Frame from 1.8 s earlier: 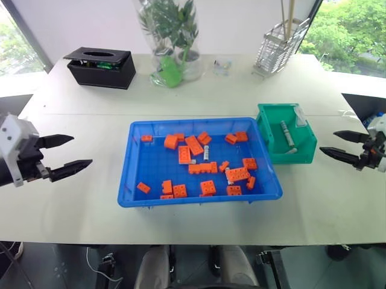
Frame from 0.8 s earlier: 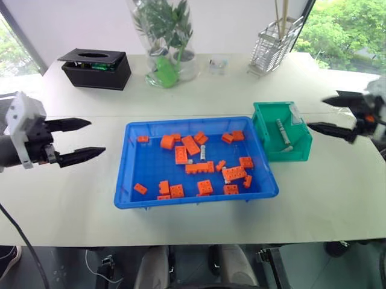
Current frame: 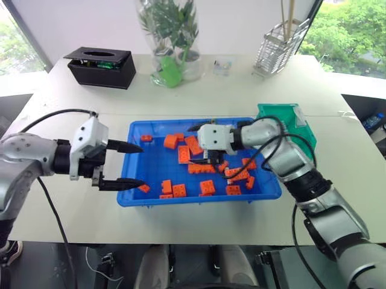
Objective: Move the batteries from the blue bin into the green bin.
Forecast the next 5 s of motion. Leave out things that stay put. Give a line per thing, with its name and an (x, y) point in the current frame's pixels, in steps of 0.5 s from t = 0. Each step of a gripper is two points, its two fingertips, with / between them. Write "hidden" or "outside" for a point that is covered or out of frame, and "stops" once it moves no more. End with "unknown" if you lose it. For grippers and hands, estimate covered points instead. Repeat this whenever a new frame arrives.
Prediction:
white battery: (189, 161) hidden (185, 156) (185, 156) (185, 157) (184, 158) (201, 138) (259, 132) hidden hidden hidden
long orange brick: (184, 155) (182, 152) (180, 143) stops
left gripper: (144, 151)/(146, 183) (149, 144)/(152, 175) (148, 143)/(152, 173) (150, 144)/(154, 175) (152, 144)/(156, 175) (153, 142)/(157, 173) (155, 143)/(160, 173) (159, 139)/(164, 169) (162, 137)/(167, 166) (162, 141)/(167, 170) (161, 142)/(166, 171)
right gripper: (187, 130)/(188, 161) (180, 136)/(181, 161) (173, 148)/(183, 158) (179, 148)/(181, 163) (186, 148)/(181, 164) (188, 151)/(183, 161) (201, 134)/(199, 140) (261, 117)/(250, 124) (251, 126)/(240, 140) (218, 138)/(207, 155) (209, 148)/(201, 158)

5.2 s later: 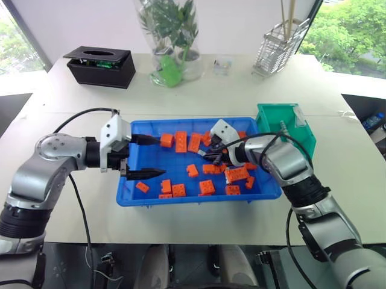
white battery: (204, 155) (244, 126) (283, 138) hidden hidden hidden hidden hidden hidden hidden hidden
long orange brick: (236, 174) (236, 174) (236, 174) (236, 174) (232, 171) (207, 164) (167, 173) stops
narrow orange brick: (250, 182) (250, 182) (250, 182) (250, 182) (251, 183) (256, 189) stops
left gripper: (161, 141)/(166, 171) (164, 140)/(169, 170) (168, 139)/(172, 168) (169, 141)/(173, 170) (168, 142)/(173, 173) (169, 141)/(173, 172) (171, 140)/(175, 170) (174, 140)/(178, 169) (169, 140)/(174, 170) stops
right gripper: (207, 151)/(202, 157) (247, 120)/(240, 125) (285, 118)/(271, 132) (244, 154)/(249, 176) (225, 164)/(233, 183) (208, 151)/(211, 167) (198, 146)/(199, 168) (221, 159)/(232, 181) (221, 158)/(233, 180) (221, 169)/(236, 187) (226, 175)/(230, 183)

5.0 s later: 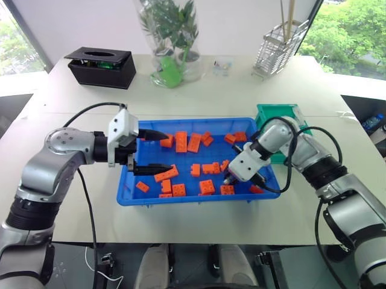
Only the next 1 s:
white battery: (230, 178) (234, 135) (276, 140)
right gripper: (226, 175)/(230, 183) (230, 134)/(233, 140) (289, 111)/(276, 131)

